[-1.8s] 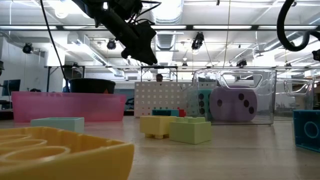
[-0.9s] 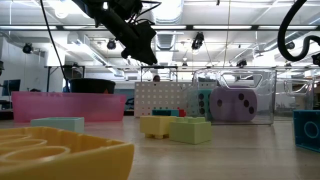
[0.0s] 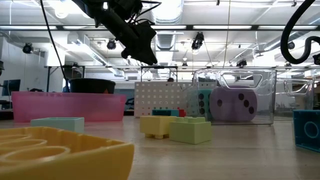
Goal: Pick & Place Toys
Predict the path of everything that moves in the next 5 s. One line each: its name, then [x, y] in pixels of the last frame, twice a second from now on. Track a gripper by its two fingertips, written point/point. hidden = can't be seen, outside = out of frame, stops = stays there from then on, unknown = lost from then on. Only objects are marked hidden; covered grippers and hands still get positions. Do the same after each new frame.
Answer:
dark blue block: hidden hidden hidden hidden hidden [230, 53] [215, 64] hidden hidden hidden hidden
robot's right gripper: outside outside outside outside outside [243, 53]/[248, 51] [204, 67]/[208, 65] [188, 76]/[193, 75] [194, 78]/[197, 76] [230, 42]/[233, 45] outside/[298, 15]

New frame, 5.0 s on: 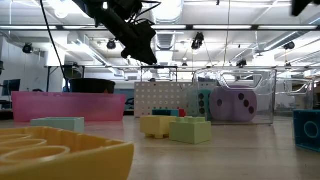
robot's right gripper: outside/[298, 15] outside outside outside outside outside outside outside outside outside outside

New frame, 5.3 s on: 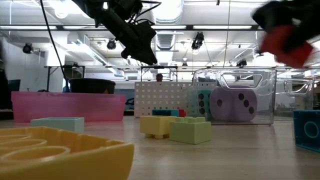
red block: [286, 46] [212, 28] [198, 55] [185, 77] [182, 82] [182, 84] hidden hidden hidden hidden hidden
robot's right gripper: [283, 49]/[261, 53] [202, 30]/[204, 29] [185, 64]/[188, 64] [177, 78]/[181, 78] [174, 84]/[178, 84] [175, 85]/[179, 85] [176, 86]/[180, 86] [175, 86]/[180, 86] [179, 82]/[186, 82] [196, 46]/[200, 51] [240, 25]/[233, 42]

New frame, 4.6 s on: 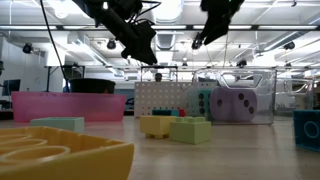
robot's left gripper: [153, 64]/[157, 63] [153, 64]/[157, 63] [156, 61]/[161, 58] [170, 45]/[171, 42] [166, 42]/[166, 36] [158, 46]/[153, 37] [154, 44]/[147, 35] [161, 68]/[154, 61] [174, 92]/[169, 89] [172, 108]/[167, 107] [176, 80]/[172, 76]
robot's right gripper: [201, 38]/[204, 45] [245, 20]/[237, 42] outside/[244, 35] [272, 25]/[244, 54] [259, 28]/[233, 57] [296, 19]/[242, 59] outside/[296, 90] outside/[296, 91] outside/[297, 91] outside/[279, 64] outside/[307, 89]

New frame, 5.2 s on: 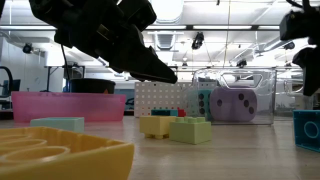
light green block: hidden hidden hidden hidden hidden [303, 74] [288, 75] [272, 76] [266, 89] [266, 110] [266, 114]
robot's left gripper: [176, 80]/[172, 76] [178, 79]/[175, 74] [178, 78]/[175, 74] [182, 72]/[179, 66] [182, 72]/[179, 67] [182, 72]/[179, 67] [182, 72]/[179, 68] [182, 72]/[179, 67] [182, 72]/[179, 67] [182, 73]/[179, 68] [178, 79]/[175, 75]
robot's right gripper: outside/[311, 97] [310, 109]/[300, 107] [317, 134]/[310, 123] [319, 131]/[314, 125] [318, 128]/[314, 124] [309, 79]/[305, 79] [278, 47]/[280, 47] [271, 73]/[275, 72] [257, 90]/[262, 89] [241, 60]/[244, 65] [260, 35]/[253, 44]

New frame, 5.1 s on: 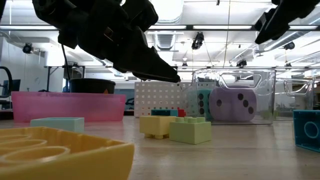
robot's right gripper: [266, 34]/[257, 44] [279, 68]/[266, 77] [314, 102]/[298, 104] outside/[310, 108] outside/[316, 116] outside outside outside outside/[313, 143] outside/[312, 145] outside/[313, 145]

